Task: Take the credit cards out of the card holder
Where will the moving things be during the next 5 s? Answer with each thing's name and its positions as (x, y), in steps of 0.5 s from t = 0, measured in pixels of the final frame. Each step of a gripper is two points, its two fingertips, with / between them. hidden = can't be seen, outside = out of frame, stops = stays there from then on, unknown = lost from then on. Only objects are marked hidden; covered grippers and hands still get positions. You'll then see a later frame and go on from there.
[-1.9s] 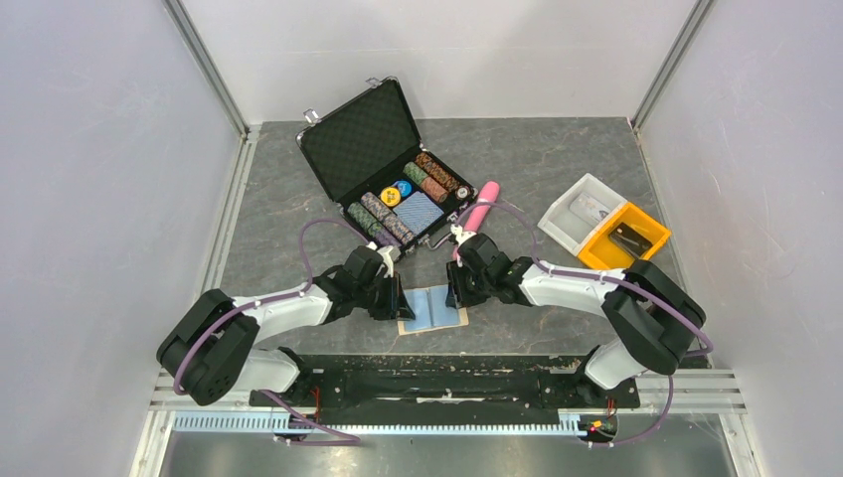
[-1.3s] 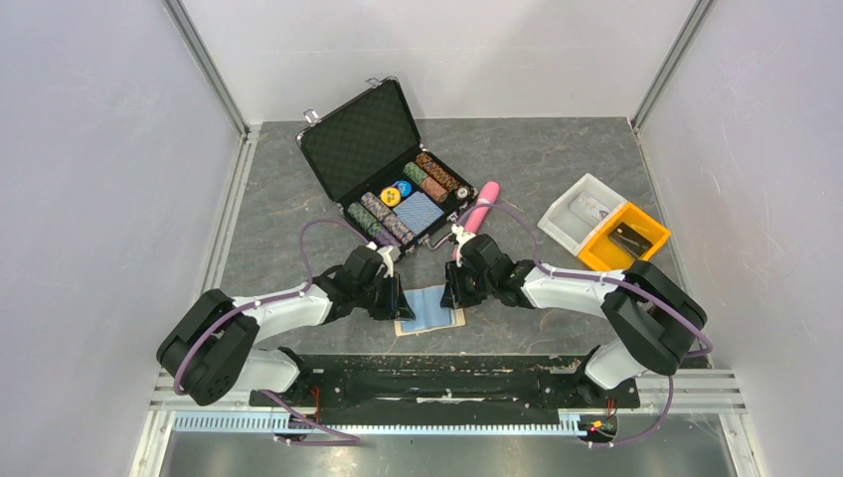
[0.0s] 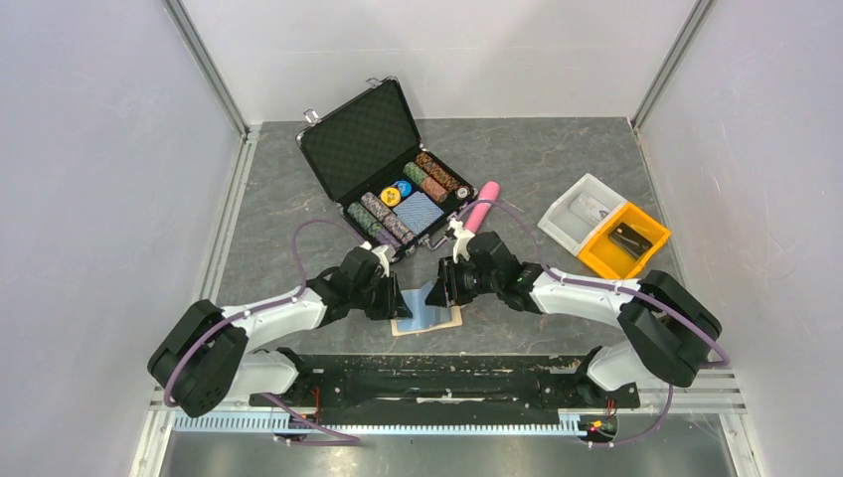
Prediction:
robot's left gripper: (406, 315)/(410, 315) (397, 311)/(405, 310) (391, 308)/(399, 307) (390, 305)/(400, 303) (390, 305)/(401, 304) (390, 308)/(401, 306) (392, 308)/(402, 306) (390, 309)/(402, 307) (386, 307)/(406, 303) (390, 297)/(410, 293) (395, 295)/(414, 290)

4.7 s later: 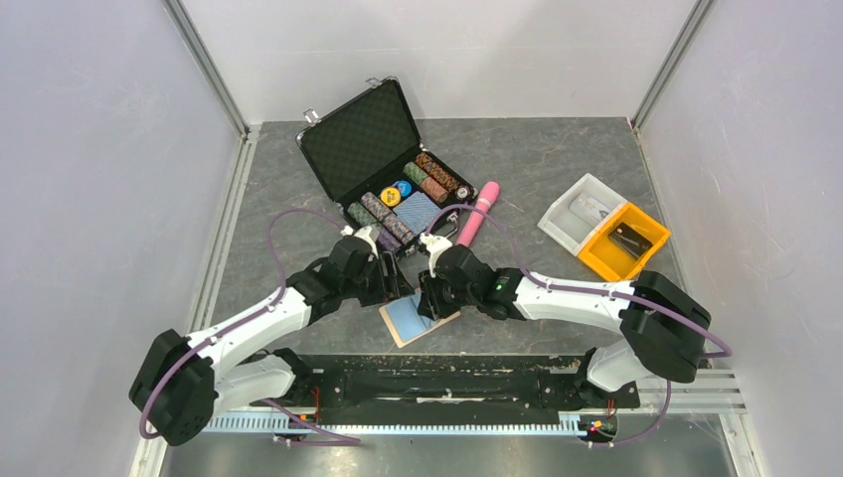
robot's left gripper: (392, 296)/(412, 291) (397, 295)/(413, 291) (398, 297)/(411, 293) (400, 296)/(414, 292) (401, 297)/(412, 294) (398, 303)/(409, 300) (387, 304)/(401, 300) (395, 299)/(406, 296) (394, 306)/(405, 303) (394, 312)/(404, 310) (395, 306)/(404, 303)
robot's right gripper: (419, 310)/(424, 307) (419, 311)/(424, 308) (419, 310)/(424, 307) (419, 310)/(424, 307) (419, 310)/(425, 307) (423, 304)/(426, 302) (427, 303)/(431, 301) (437, 301)/(437, 301) (443, 299)/(443, 299) (432, 307)/(437, 304) (430, 307)/(434, 305)

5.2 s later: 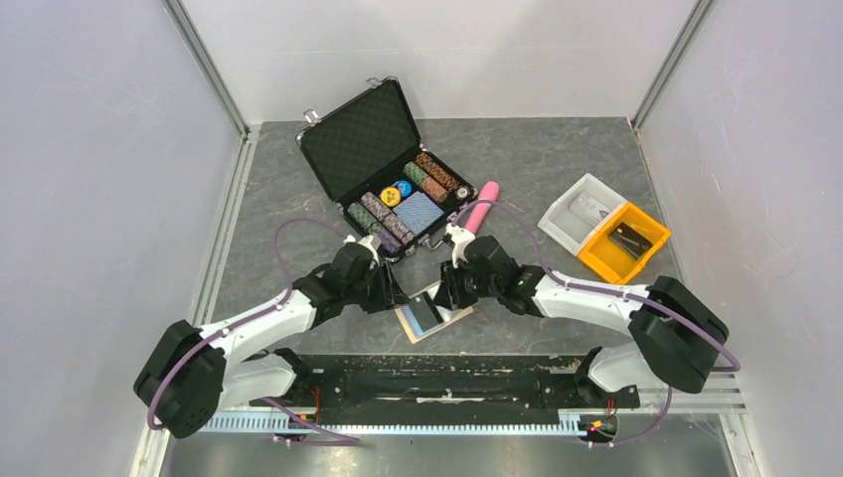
black credit card: (425, 311) (427, 310) (428, 310) (429, 309) (436, 305) (448, 297) (454, 294) (445, 304) (446, 305) (447, 307) (450, 283)
robot's left gripper: (399, 303)/(408, 301) (409, 309)/(414, 307) (411, 308)/(416, 307) (411, 308)/(416, 307) (410, 308)/(416, 306) (405, 310)/(415, 307) (414, 288)/(431, 285) (424, 288)/(437, 289) (432, 293)/(437, 294) (438, 293)/(438, 293) (436, 270)/(436, 270)
robot's right gripper: (434, 301)/(438, 299) (440, 304)/(444, 303) (437, 308)/(440, 307) (435, 311)/(437, 310) (443, 308)/(443, 308) (463, 295)/(463, 295) (466, 295)/(466, 295) (457, 304)/(457, 304) (457, 308)/(457, 308) (457, 304)/(459, 301) (462, 296)/(466, 294)

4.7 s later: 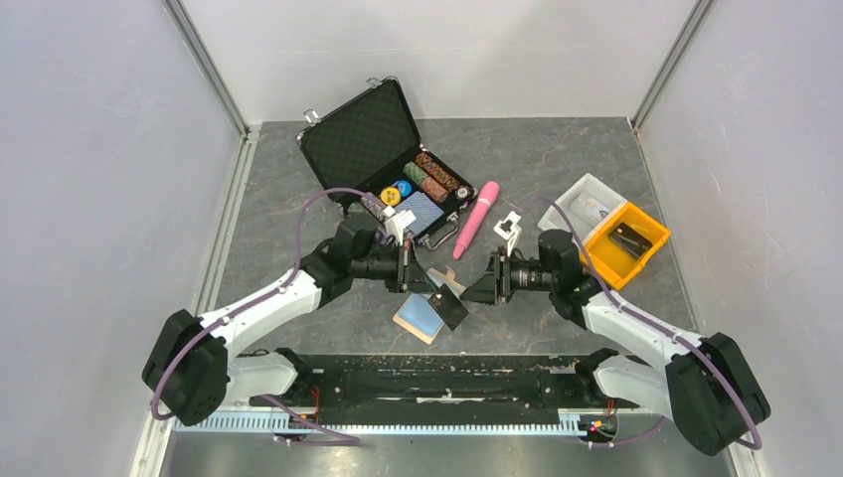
black credit card: (448, 307) (451, 276) (453, 265) (453, 254) (497, 208) (584, 218) (617, 230) (632, 235) (631, 231) stops
robot's left gripper: (439, 290)/(439, 290) (436, 261)/(436, 261) (436, 254)/(436, 254) (427, 261)/(435, 254) (406, 265)/(429, 259) (386, 268)/(416, 271) (376, 276)/(406, 283) (373, 277)/(404, 284) (368, 273)/(400, 279) stops
robot's right gripper: (460, 297)/(465, 292) (463, 291)/(465, 290) (466, 280)/(465, 280) (462, 265)/(462, 265) (506, 218)/(506, 218) (588, 224)/(588, 224) (631, 228)/(631, 228) stops

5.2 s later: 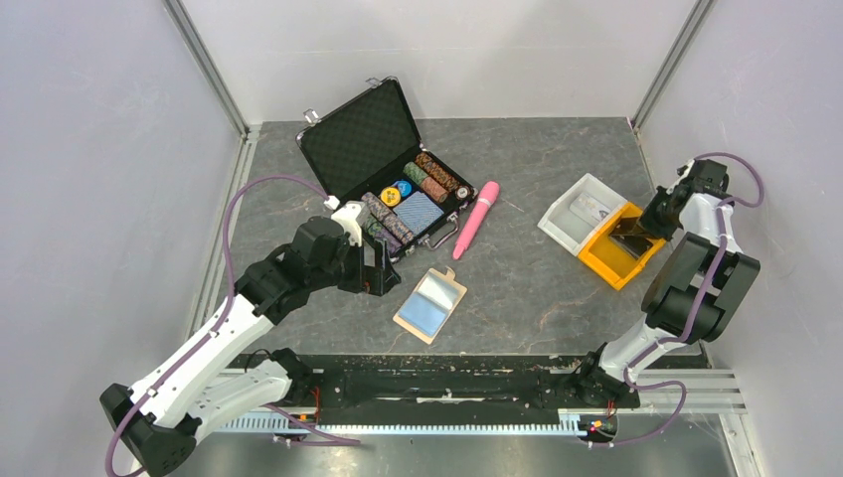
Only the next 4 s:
robot's left gripper: (366, 272)/(398, 278) (366, 272)/(398, 278) (366, 272)/(398, 278) (365, 271)/(397, 277) (365, 271)/(397, 277) (364, 271)/(397, 277) (359, 260)/(391, 266) (355, 245)/(388, 250) (352, 249)/(383, 254)
robot's right gripper: (634, 231)/(634, 232) (639, 234)/(642, 236) (642, 225)/(647, 228) (636, 226)/(641, 229) (638, 245)/(643, 249) (626, 232)/(632, 234) (544, 205)/(555, 206) (523, 234)/(559, 231) (521, 240)/(556, 236)

